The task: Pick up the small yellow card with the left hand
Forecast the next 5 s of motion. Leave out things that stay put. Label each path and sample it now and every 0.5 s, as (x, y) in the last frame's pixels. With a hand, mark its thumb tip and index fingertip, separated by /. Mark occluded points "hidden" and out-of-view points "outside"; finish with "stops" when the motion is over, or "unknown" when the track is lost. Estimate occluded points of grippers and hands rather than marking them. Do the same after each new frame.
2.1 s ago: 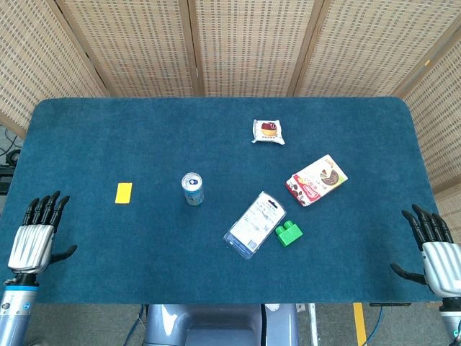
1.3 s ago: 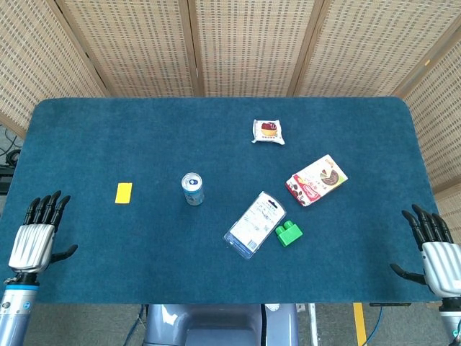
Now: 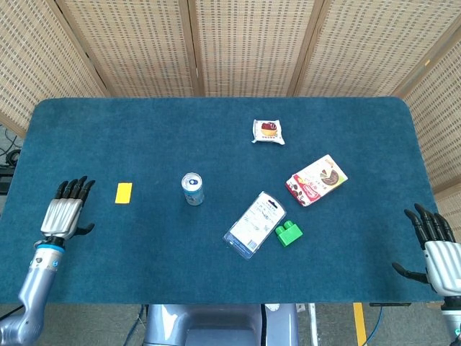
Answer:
left robot hand: (94, 225)/(94, 181) (108, 214)/(111, 173) (114, 210)/(118, 171) (117, 208)/(122, 169) (121, 208)/(126, 169) (122, 205)/(127, 168) (123, 203)/(129, 167) (121, 193)/(127, 162) (119, 196)/(124, 174) (118, 202)/(121, 191) (120, 203)/(122, 191)

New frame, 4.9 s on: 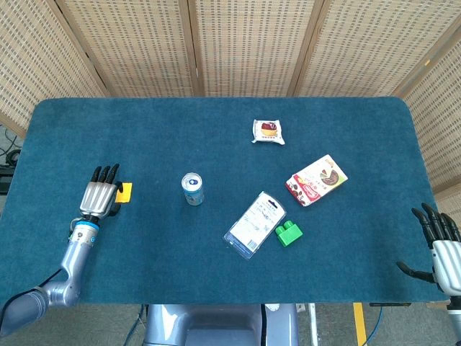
left robot hand: (120, 203)/(122, 191) (120, 204)/(123, 192) (121, 203)/(124, 193) (121, 203)/(124, 192) (122, 201)/(124, 192) (122, 201)/(123, 193) (121, 199)/(122, 194) (120, 198)/(121, 195) (120, 197)/(120, 195) (118, 193)/(119, 191) (116, 187)/(117, 185)

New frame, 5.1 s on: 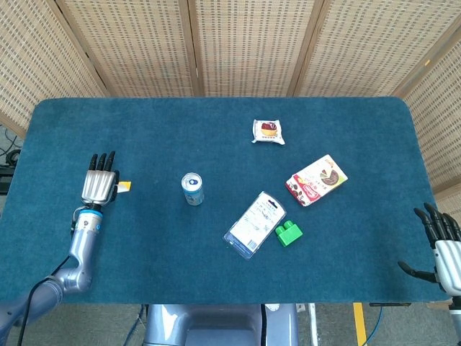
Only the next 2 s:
small yellow card: (123, 187) (122, 180) (120, 175) (115, 196) (93, 226)
left robot hand: (116, 186)/(117, 184) (115, 178)/(115, 175) (113, 175)/(114, 169) (109, 193)/(109, 166) (86, 227)/(84, 177)

